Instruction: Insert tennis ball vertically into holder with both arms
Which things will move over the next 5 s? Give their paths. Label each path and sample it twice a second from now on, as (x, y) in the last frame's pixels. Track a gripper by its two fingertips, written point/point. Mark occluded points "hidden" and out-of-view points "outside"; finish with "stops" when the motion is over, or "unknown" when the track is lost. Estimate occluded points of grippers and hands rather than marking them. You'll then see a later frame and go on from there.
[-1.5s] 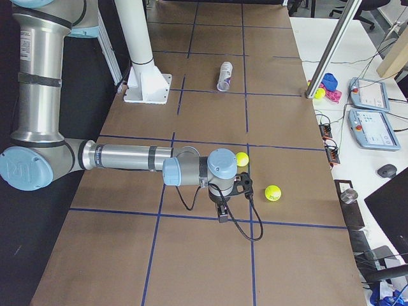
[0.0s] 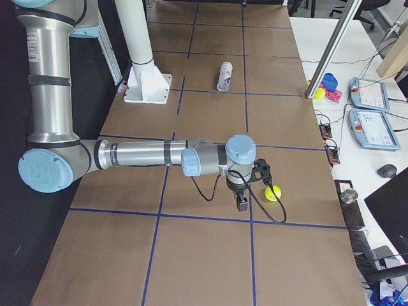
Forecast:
robot's left gripper: (250, 6)/(245, 12) (256, 29)/(246, 33) (249, 52)/(237, 56) (240, 63)/(226, 67) (233, 65)/(219, 67) (229, 71)/(215, 73) (230, 77)/(217, 79) (230, 79)/(216, 81) (231, 84)/(218, 86) stops

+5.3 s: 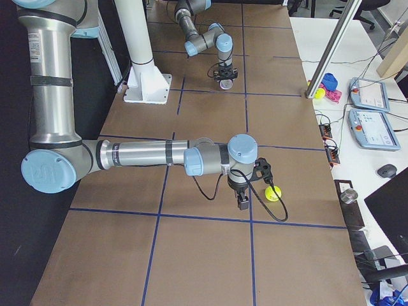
clear tennis ball can: (226, 75) (231, 70) (235, 65) (233, 68) (230, 71) (227, 73) (226, 76) stops
robot's left gripper: (230, 84)/(220, 85) (238, 72)/(226, 74) (243, 66)/(231, 68) (239, 58)/(226, 60) (237, 59)/(225, 61) (234, 67)/(222, 69) (233, 70)/(221, 72) stops
robot's right gripper: (234, 185)/(241, 206) (234, 185)/(241, 206) (234, 185)/(241, 205) (234, 184)/(241, 205) (234, 184)/(241, 205) (234, 184)/(241, 205) (234, 184)/(241, 204) (240, 177)/(248, 197) (248, 150)/(255, 167) (247, 144)/(254, 159) (243, 150)/(250, 164)

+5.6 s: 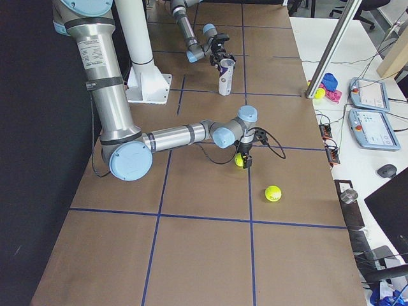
yellow tennis ball: (242, 159) (237, 128) (233, 97) (229, 65) (228, 61) (228, 59) (228, 56) (226, 67) (224, 89) stops
robot's right gripper: (239, 155)/(245, 167) (245, 142)/(249, 152) (244, 98)/(246, 107) (231, 65)/(231, 74) (225, 52)/(224, 61) (228, 52)/(227, 59) (228, 55)/(228, 62) (228, 53)/(227, 63) (228, 53)/(228, 63) (241, 67)/(243, 78) (256, 96)/(263, 108)

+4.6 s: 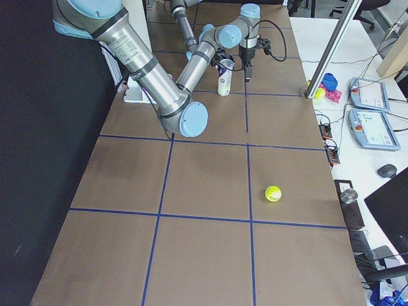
yellow tennis ball: (273, 193) (273, 193) (273, 193) (273, 193) (273, 193) (274, 192) (277, 188) (268, 156) (257, 120) (246, 85) (237, 66)
robot's right gripper: (243, 70)/(246, 81) (259, 102)/(267, 114) (274, 144)/(286, 158) (275, 173)/(288, 188) (268, 183)/(282, 196) (264, 191)/(278, 203) (269, 190)/(278, 198) (274, 161)/(281, 170) (264, 116)/(268, 125) (240, 77)/(241, 86) (228, 57)/(227, 65)

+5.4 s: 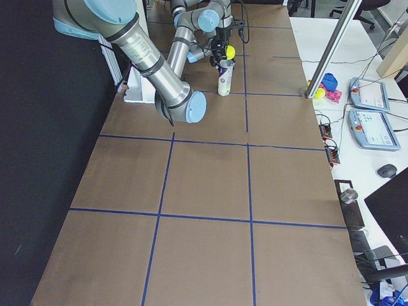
yellow tennis ball: (228, 52) (227, 57) (226, 64) (225, 75) (224, 80) stops
robot's left gripper: (232, 71)/(220, 73) (232, 71)/(220, 73) (232, 71)/(220, 73) (233, 71)/(220, 73) (234, 68)/(221, 69) (237, 58)/(223, 59) (251, 52)/(238, 55) (267, 48)/(257, 54) (275, 37)/(268, 44) (271, 23)/(267, 29) (259, 12)/(256, 17)
robot's right gripper: (227, 52)/(225, 60) (225, 51)/(224, 59) (226, 48)/(224, 58) (227, 48)/(226, 59) (238, 62)/(240, 73) (249, 83)/(255, 94) (258, 107)/(267, 120) (267, 145)/(278, 161) (253, 182)/(263, 202) (241, 192)/(246, 215) (239, 190)/(243, 213)

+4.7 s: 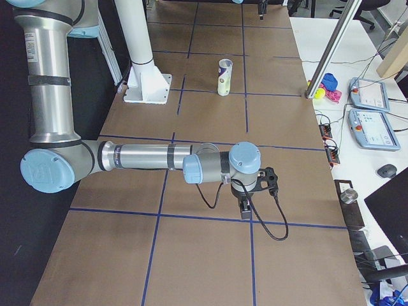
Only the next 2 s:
robot's left gripper: (264, 17)/(261, 23) (254, 5)/(252, 11) outside/(237, 4) outside/(232, 3) outside/(231, 3)
robot's right gripper: (240, 191)/(244, 214) (239, 190)/(242, 212) (234, 192)/(239, 214) (228, 197)/(234, 219) (219, 204)/(223, 227)

